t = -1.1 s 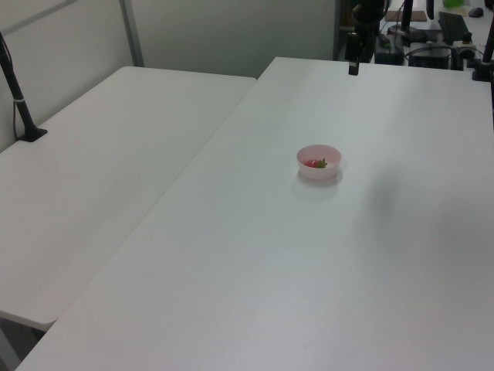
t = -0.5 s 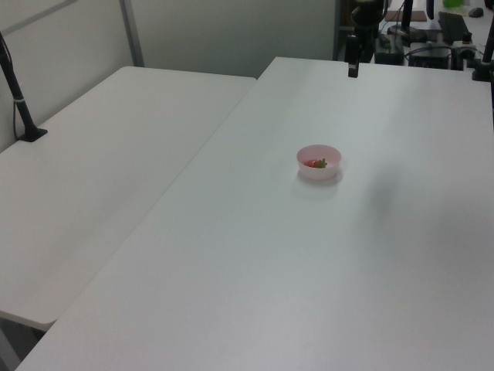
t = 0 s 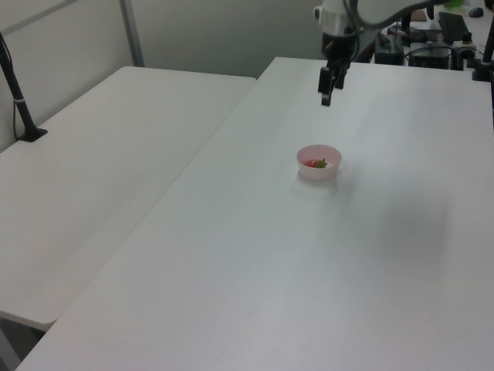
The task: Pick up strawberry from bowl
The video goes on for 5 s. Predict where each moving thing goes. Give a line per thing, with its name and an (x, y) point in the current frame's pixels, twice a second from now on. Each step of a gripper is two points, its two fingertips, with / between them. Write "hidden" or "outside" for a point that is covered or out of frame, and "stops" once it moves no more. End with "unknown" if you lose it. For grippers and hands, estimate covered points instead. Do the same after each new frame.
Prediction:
red strawberry: (314, 165) (314, 165) (314, 165) (316, 165) (317, 165) (317, 165) (317, 165) (311, 161) (310, 151) (299, 129) (258, 147)
gripper: (338, 89)/(326, 104) (325, 123)/(318, 138) (319, 156)/(314, 169) (318, 164)/(315, 175) (314, 139)/(309, 148) (324, 139)/(319, 152) (324, 155)/(319, 169) (321, 165)/(319, 172) (317, 155)/(315, 162) (326, 118)/(324, 123) (355, 104)/(354, 110)

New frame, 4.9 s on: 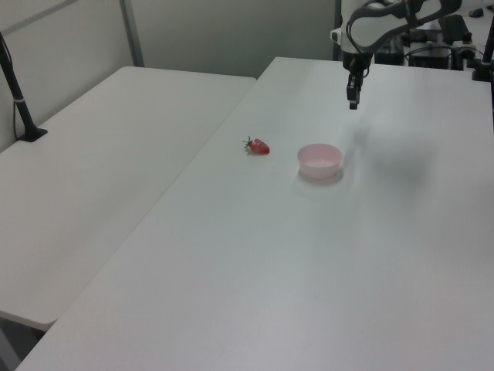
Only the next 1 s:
gripper: (355, 104)/(353, 109) (353, 107)/(350, 115) (333, 98)/(325, 114)

